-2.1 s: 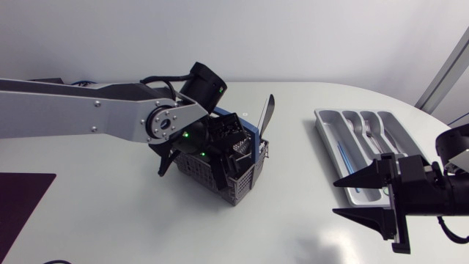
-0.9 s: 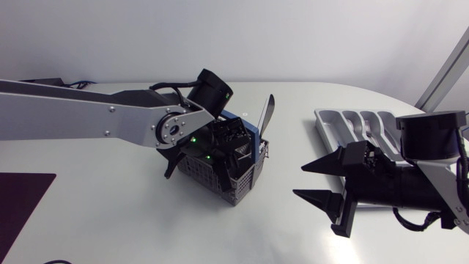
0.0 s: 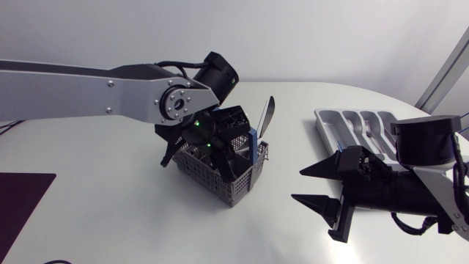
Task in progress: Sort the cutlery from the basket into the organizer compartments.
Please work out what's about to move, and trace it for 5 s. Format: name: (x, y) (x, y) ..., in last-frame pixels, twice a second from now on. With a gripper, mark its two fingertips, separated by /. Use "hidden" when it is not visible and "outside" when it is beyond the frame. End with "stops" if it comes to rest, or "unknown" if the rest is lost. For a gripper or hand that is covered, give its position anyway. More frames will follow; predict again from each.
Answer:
white plastic spoon: (239, 150) (218, 144) (234, 145) (272, 155) (309, 146) (317, 141) (322, 139) (340, 138) (404, 150) (441, 171) (419, 188)
robot's left gripper: (231, 163)/(231, 163) (206, 160)/(206, 160) (204, 171)/(204, 171) (264, 185)/(264, 185) (305, 171)/(305, 171) (315, 163)/(315, 163) (317, 163)/(317, 163) (293, 129)/(309, 147) (230, 118)/(248, 142) (209, 114)/(227, 140) (194, 113)/(211, 140)
robot's right gripper: (291, 198)/(300, 174) (290, 199)/(300, 174) (295, 206)/(303, 180) (304, 188)/(310, 165) (308, 165)/(309, 146) (310, 147)/(308, 136) (303, 143)/(303, 141) (317, 141)/(317, 141) (394, 153)/(394, 153) (441, 171)/(441, 171) (415, 191)/(417, 188)

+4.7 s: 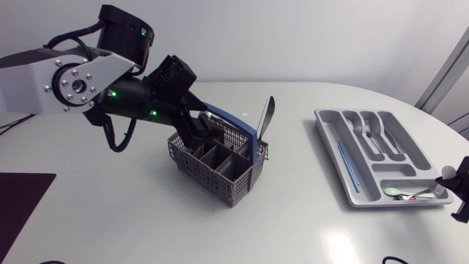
gray cutlery basket with blue handle: (218, 153) (218, 153) (218, 153) (218, 153) (222, 155) (226, 158) (237, 164) (247, 171) (252, 167) (258, 163) (256, 161)
white plastic spoon: (444, 180) (402, 194) (402, 192) hidden hidden hidden hidden (402, 192) hidden hidden hidden
large metal spoon: (206, 132) (206, 132) (206, 132) (206, 132) (208, 134) (211, 136) (219, 143) (228, 150) (231, 148) (234, 146) (234, 144)
small metal spoon: hidden hidden (196, 144) (196, 144) (198, 146) (202, 149) (210, 156) (218, 163) (222, 162) (226, 161) (226, 159)
robot's left gripper: (206, 114)/(224, 140) (189, 111)/(206, 139) (172, 105)/(190, 133) (172, 112)/(188, 138) (167, 128)/(181, 152) (186, 137)/(197, 163) (199, 147)/(211, 175) (191, 144)/(205, 174) (194, 151)/(206, 182) (215, 151)/(230, 179) (219, 146)/(238, 167)
robot's right gripper: (434, 183)/(434, 182) (412, 195)/(417, 186) (417, 187)/(430, 168) (369, 184)/(381, 163) (333, 194)/(342, 169) (310, 204)/(316, 176) (281, 200)/(290, 173) (281, 193)/(291, 169) (286, 167)/(298, 147) (287, 180)/(299, 154) (296, 190)/(309, 164)

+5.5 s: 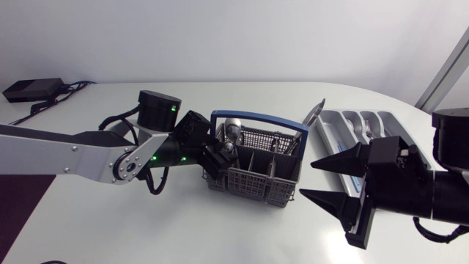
large metal spoon: (234, 142) (234, 142) (234, 142) (234, 142) (234, 142) (234, 141) (237, 141) (239, 141) (239, 141) (243, 142) (245, 142)
robot's left gripper: (218, 145)/(237, 164) (185, 103)/(208, 122) (186, 117)/(204, 137) (206, 147)/(220, 174) (220, 139)/(237, 162) (226, 137)/(247, 157) (235, 139)/(258, 159) (234, 139)/(251, 151) (245, 140)/(249, 143) (252, 145)/(253, 145) (251, 140)/(257, 145)
robot's right gripper: (298, 193)/(311, 166) (305, 189)/(318, 162) (304, 192)/(317, 166) (313, 174)/(327, 154) (311, 174)/(325, 154) (311, 176)/(325, 155) (308, 181)/(322, 159) (305, 187)/(317, 164) (303, 190)/(315, 166) stops

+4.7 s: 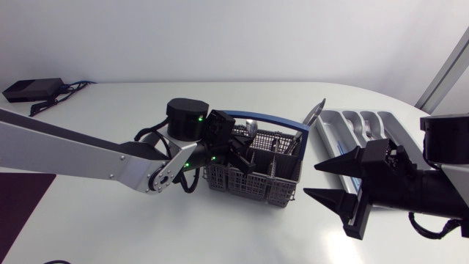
gray cutlery basket with blue handle: (255, 160) (255, 160) (255, 160) (247, 153) stops
large metal spoon: (245, 142) (245, 142) (245, 142) (243, 136) (245, 138) (240, 143) (240, 131) (242, 114) (247, 104) (260, 119) (266, 126)
robot's left gripper: (252, 144)/(253, 145) (248, 138)/(257, 145) (251, 132)/(258, 136) (255, 132)/(255, 132) (253, 137)/(253, 137) (250, 147)/(250, 147) (245, 131)/(245, 131) (238, 96)/(238, 97) (252, 94)/(253, 94) (266, 106)/(266, 106) (272, 109)/(272, 109)
robot's right gripper: (302, 192)/(314, 168) (301, 195)/(313, 171) (301, 196)/(312, 171) (301, 196)/(312, 171) (301, 196)/(312, 171) (299, 197)/(311, 172) (297, 199)/(308, 174) (296, 175)/(308, 149) (284, 141)/(290, 120) (269, 141)/(270, 123) (261, 143)/(261, 126)

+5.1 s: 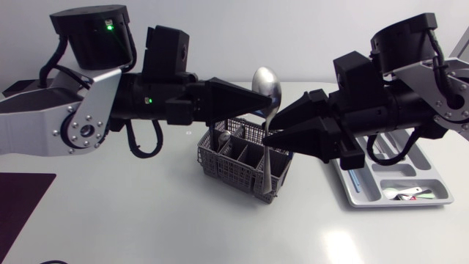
large metal spoon: (267, 128) (268, 125) (309, 130) (379, 114) (388, 119) (373, 123) (365, 127) (361, 132) stops
robot's left gripper: (273, 110)/(273, 110) (274, 108)/(274, 109) (238, 71)/(252, 73) (212, 80)/(239, 95) (207, 91)/(235, 111) (212, 99)/(238, 119) (215, 102)/(241, 124) (214, 107)/(239, 128) (210, 109)/(233, 132) (204, 121)/(224, 144) (200, 125)/(219, 147)
robot's right gripper: (260, 143)/(260, 127) (261, 143)/(261, 142) (294, 149)/(294, 149) (376, 122)/(376, 122) (390, 129)/(390, 129) (370, 125)/(370, 125) (364, 137)/(364, 137) (356, 140)/(364, 139) (364, 120)/(380, 117) (345, 138)/(362, 130) (309, 154)/(323, 141)

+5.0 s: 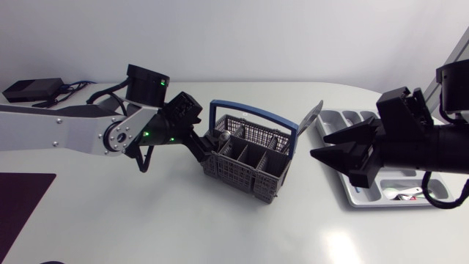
gray cutlery basket with blue handle: (247, 153) (247, 153) (256, 155) (271, 158) (271, 158) (272, 157) stops
small metal spoon: (222, 144) (222, 144) (230, 148) (240, 155) (240, 155) (240, 155) (240, 154) stops
robot's left gripper: (200, 125)/(219, 147) (175, 122)/(194, 139) (194, 134)/(212, 154) (205, 143)/(221, 166) (202, 146)/(218, 169) (206, 148)/(223, 171) (207, 151)/(223, 174) stops
robot's right gripper: (309, 154)/(323, 141) (286, 170)/(298, 154) (279, 164)/(291, 150) (257, 159)/(270, 148) (240, 157)/(257, 143) (238, 162)/(255, 150) (234, 155)/(252, 145) (231, 152)/(248, 142) (235, 146)/(252, 137) (225, 147)/(241, 138) (228, 152)/(241, 144)

